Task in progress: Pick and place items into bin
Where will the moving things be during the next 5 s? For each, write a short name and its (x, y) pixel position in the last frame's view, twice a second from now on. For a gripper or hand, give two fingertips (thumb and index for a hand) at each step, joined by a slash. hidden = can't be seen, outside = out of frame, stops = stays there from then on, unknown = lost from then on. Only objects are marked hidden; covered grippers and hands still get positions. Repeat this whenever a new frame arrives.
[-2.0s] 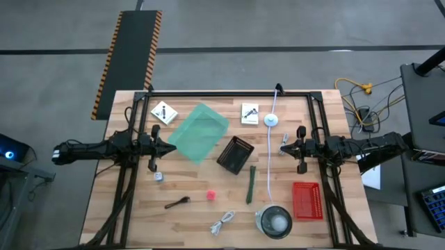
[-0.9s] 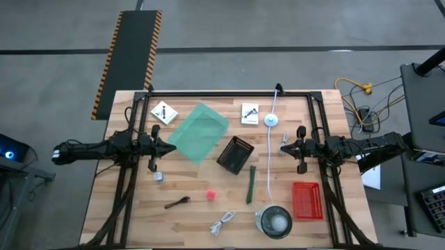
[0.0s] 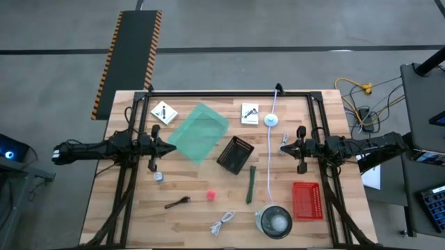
robot's left gripper: (177, 149)/(177, 149) (176, 144)/(176, 144) (174, 134)/(174, 142) (176, 129)/(177, 140) (181, 130)/(182, 141) (183, 131)/(184, 141) stops
robot's right gripper: (279, 148)/(279, 148) (282, 144)/(282, 144) (286, 137)/(288, 131) (293, 130)/(296, 120) (286, 122)/(289, 113) (288, 117)/(291, 109) (284, 115)/(287, 107) (276, 107)/(280, 100) (269, 104)/(271, 98) (265, 97)/(268, 91) (257, 99)/(258, 93)

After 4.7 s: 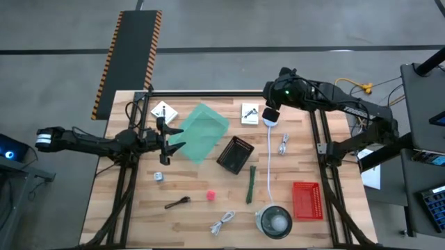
human hand: outside outside outside outside outside outside outside outside (306, 236)/(302, 220) (305, 242)/(304, 231) (307, 242)/(307, 233)
robot's right gripper: (262, 95)/(265, 89) (254, 99)/(254, 93) (251, 103)/(250, 93) (253, 99)/(251, 89) (253, 91)/(260, 85) (259, 97)/(265, 94) (257, 95)/(263, 91) (268, 92)/(265, 83) (272, 91)/(269, 83) (269, 108)/(265, 104) (265, 112)/(264, 111)

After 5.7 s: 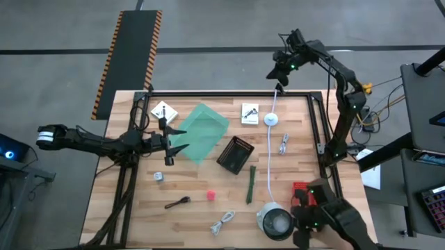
white lamp with cord: (275, 206) (273, 206) (271, 206) (268, 206) (264, 206) (262, 206) stops
human hand: (311, 236)/(313, 226) (309, 237)/(310, 227) (308, 239)/(308, 227) (307, 240)/(306, 228) (304, 238)/(305, 223) (303, 235)/(307, 217) (301, 232)/(308, 212) (299, 235)/(304, 216) (299, 241)/(302, 222) (298, 242)/(301, 224) (296, 233)/(304, 214)
robot's right gripper: (266, 79)/(266, 78) (269, 80)/(269, 74) (268, 80)/(268, 74) (266, 95)/(264, 90) (265, 100)/(264, 96) (265, 101)/(263, 97) (265, 98)/(263, 94) (263, 103)/(261, 99) (262, 101)/(261, 98) (257, 89)/(257, 85) (264, 101)/(261, 97)

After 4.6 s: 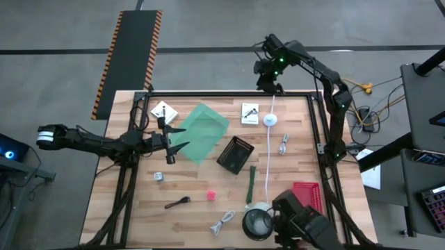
human hand: (298, 242)/(300, 224) (296, 231)/(305, 212) (298, 233)/(308, 214) outside outside outside outside outside outside outside (281, 235)/(293, 222)
robot's right gripper: (258, 90)/(257, 87) (264, 102)/(261, 99) (262, 99)/(260, 97) (257, 99)/(256, 96) (253, 109)/(252, 106) (240, 99)/(242, 96) (239, 87)/(243, 85) (234, 91)/(241, 90) (244, 89)/(252, 89) (253, 91)/(259, 88) (257, 64)/(262, 59)

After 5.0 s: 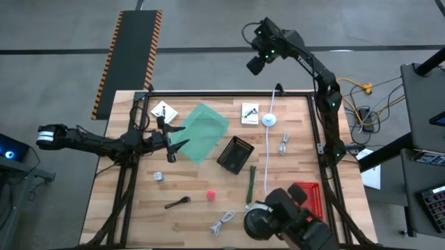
human hand: (281, 235)/(293, 222) (290, 236)/(302, 222) (298, 239)/(311, 221) (307, 233)/(323, 212) (306, 235)/(314, 215) (311, 239)/(317, 221) (310, 247)/(311, 236) outside outside outside outside
robot's left gripper: (186, 128)/(189, 138) (175, 114)/(181, 118) (173, 113)/(178, 115) stops
robot's right gripper: (257, 64)/(262, 59) (259, 75)/(262, 70) (264, 79)/(265, 75) (266, 94)/(265, 90) (267, 103)/(267, 102) (269, 103)/(268, 103) (264, 116)/(263, 116) (272, 124)/(269, 119) (289, 140)/(286, 135) (286, 145)/(282, 141) (286, 149)/(282, 145)

